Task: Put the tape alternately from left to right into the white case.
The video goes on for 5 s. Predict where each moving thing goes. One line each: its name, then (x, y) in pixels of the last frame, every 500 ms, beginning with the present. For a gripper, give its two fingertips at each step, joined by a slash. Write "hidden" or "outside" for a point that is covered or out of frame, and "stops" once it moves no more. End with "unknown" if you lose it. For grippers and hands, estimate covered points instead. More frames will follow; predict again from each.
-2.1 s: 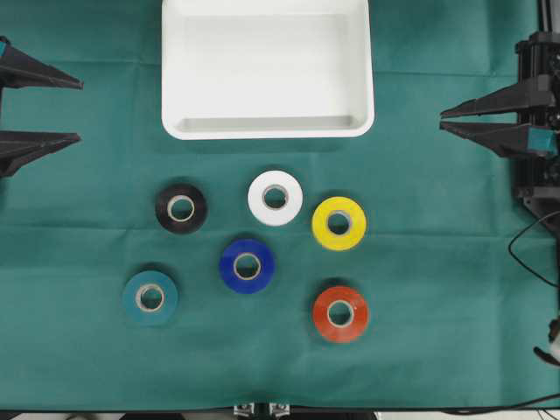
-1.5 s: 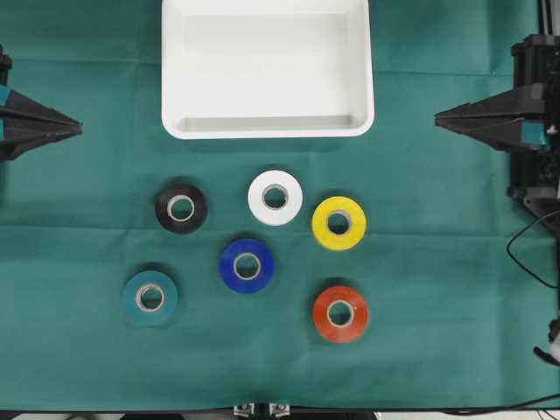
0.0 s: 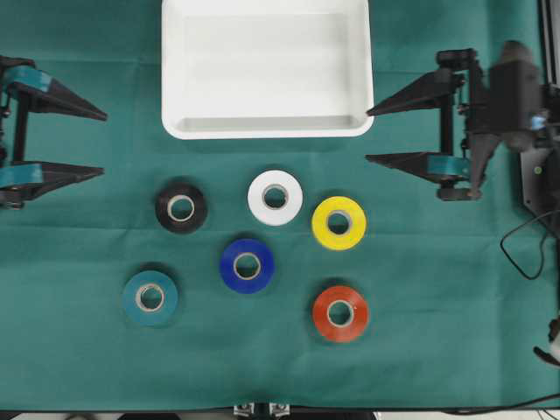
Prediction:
robot's left gripper: (107, 118)/(102, 175) (124, 131)/(122, 184) (137, 135)/(136, 187) (160, 143)/(161, 192) stops
robot's right gripper: (373, 161)/(373, 109) (349, 169)/(352, 121) (343, 171)/(346, 124) (329, 177)/(333, 133) (327, 178)/(331, 134) (328, 181)/(331, 137) (336, 213)/(339, 169) (341, 224)/(345, 180) (339, 227)/(343, 185) (334, 222)/(339, 182) (333, 219)/(338, 180)

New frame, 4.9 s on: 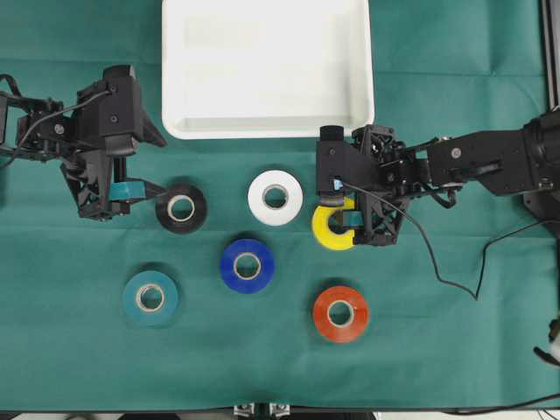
yellow tape roll: (339, 223) (339, 217) (332, 214) (333, 210) (321, 170) (324, 92) (325, 49) (324, 43) (323, 39) stops
robot's right gripper: (333, 220)/(338, 180) (335, 208)/(337, 192) (328, 204)/(330, 187) (328, 199)/(330, 182) (319, 162)/(322, 144) (322, 80)/(328, 64) (323, 38)/(331, 23) (324, 20)/(332, 5) (326, 21)/(334, 6) (316, 32)/outside (316, 31)/outside

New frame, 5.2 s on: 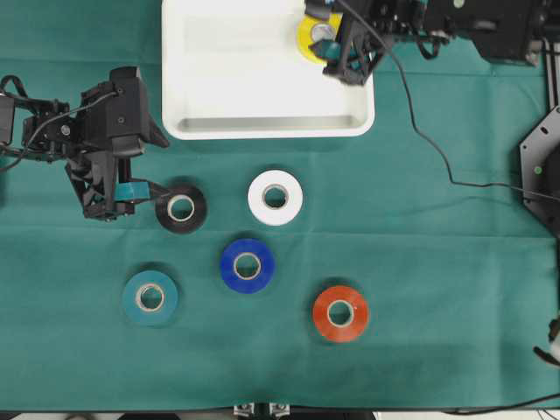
robot's left gripper: (167, 146)/(168, 194) (167, 145)/(169, 194) (167, 146)/(169, 194) (167, 145)/(169, 194) (167, 145)/(169, 194) (166, 158)/(171, 204) (172, 164)/(179, 208) (175, 169)/(182, 211) (180, 182)/(183, 199) (182, 190)/(182, 193) (191, 188)/(192, 191)
robot's right gripper: (309, 47)/(330, 3) (307, 107)/(320, 57) (308, 159)/(312, 107) (312, 195)/(310, 143) (315, 200)/(314, 148) stops

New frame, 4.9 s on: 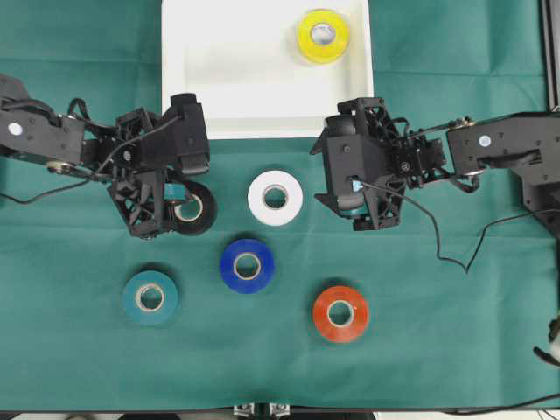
black tape roll: (190, 208) (195, 181) (197, 107) (200, 61) (205, 47) (209, 34) stops
robot's left gripper: (189, 189)/(190, 192) (195, 174)/(195, 178) (196, 95)/(197, 98) (201, 30)/(202, 34) (210, 17)/(211, 20) (205, 14)/(209, 22) outside/(211, 51) (197, 34)/(210, 94) (198, 87)/(200, 150) (197, 134)/(189, 197) (196, 141)/(188, 204)

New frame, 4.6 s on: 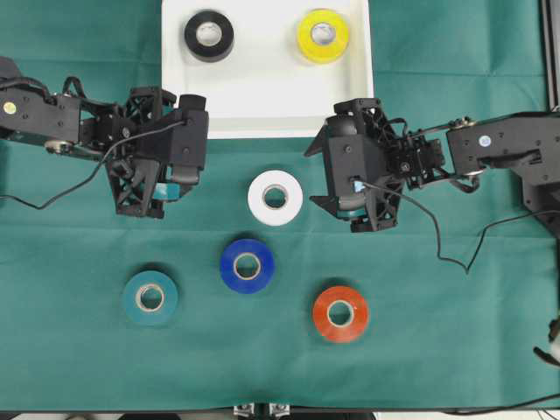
blue tape roll: (247, 266) (247, 266) (247, 266) (247, 266) (247, 266) (247, 266) (247, 266) (247, 265) (247, 263) (248, 257) (251, 237)
robot's right gripper: (312, 203)/(310, 151) (312, 203)/(310, 151) (305, 217)/(301, 165) (279, 245)/(271, 193) (256, 259)/(249, 209) (249, 265)/(244, 215) (244, 268)/(239, 220) (243, 260)/(240, 232) (241, 254)/(239, 238) (243, 248)/(241, 230) (246, 242)/(244, 224)

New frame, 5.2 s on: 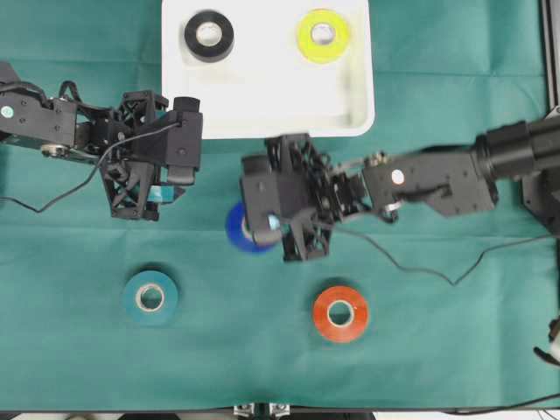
blue tape roll: (254, 225) (273, 164) (303, 112) (325, 89) (328, 88) (323, 87) stops
robot's left gripper: (188, 143)/(181, 205) (188, 143)/(181, 205) (188, 143)/(181, 205) (188, 143)/(181, 205) (188, 143)/(181, 205) (188, 143)/(181, 205) (188, 143)/(181, 205) (189, 143)/(182, 206) (189, 143)/(182, 206) (189, 145)/(181, 207) (199, 148)/(192, 211)
robot's right gripper: (249, 219)/(248, 201) (263, 142)/(264, 125) (303, 97)/(306, 80) (325, 72)/(330, 55) (329, 77)/(335, 61) (326, 89)/(339, 50) (325, 87)/(339, 46) (318, 106)/(329, 63) (311, 158)/(314, 112) (315, 191)/(313, 145) (321, 201)/(321, 155)

